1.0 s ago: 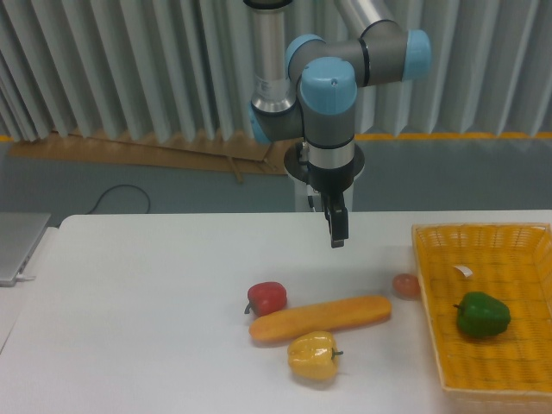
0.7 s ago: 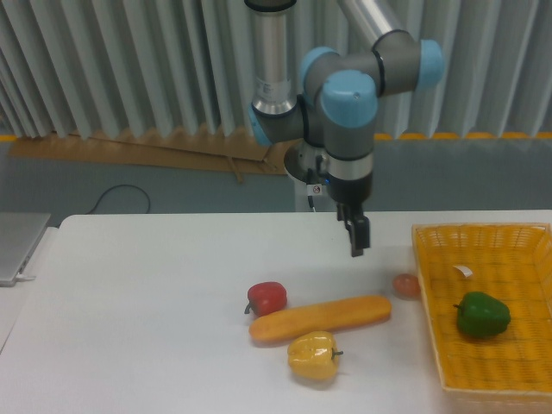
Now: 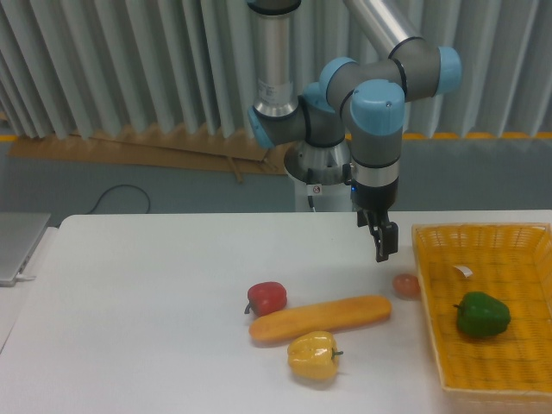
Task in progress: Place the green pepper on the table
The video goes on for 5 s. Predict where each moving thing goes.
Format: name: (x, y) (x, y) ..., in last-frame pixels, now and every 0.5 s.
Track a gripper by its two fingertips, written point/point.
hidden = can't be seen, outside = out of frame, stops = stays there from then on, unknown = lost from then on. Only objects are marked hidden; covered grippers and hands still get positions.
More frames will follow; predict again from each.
green bell pepper: (483, 315) (483, 315) (483, 315) (483, 315) (483, 315) (483, 315) (484, 316) (485, 317) (484, 317) (481, 316) (434, 298)
gripper: (382, 259)/(364, 227) (382, 259)/(363, 227) (419, 272)/(403, 239) (452, 296)/(438, 260) (475, 305)/(461, 270) (489, 317)/(476, 281) (486, 333)/(475, 296) (485, 337)/(474, 299) (488, 331)/(481, 302) (488, 325)/(483, 308) (453, 309)/(446, 292)

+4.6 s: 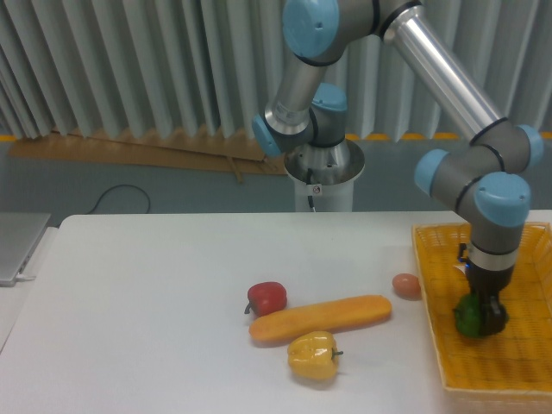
green bell pepper: (480, 316) (428, 295) (375, 275) (326, 258) (319, 261) (321, 258) (319, 254) (318, 258) (322, 260) (324, 260) (326, 270)
gripper: (488, 325)/(482, 308) (451, 307)/(444, 289) (394, 279)/(386, 262) (318, 268)/(313, 252) (323, 273)/(318, 257) (325, 266)/(321, 250) (318, 258)/(313, 244) (320, 269)/(315, 254) (324, 270)/(318, 254) (328, 274)/(319, 249) (329, 277)/(316, 245)

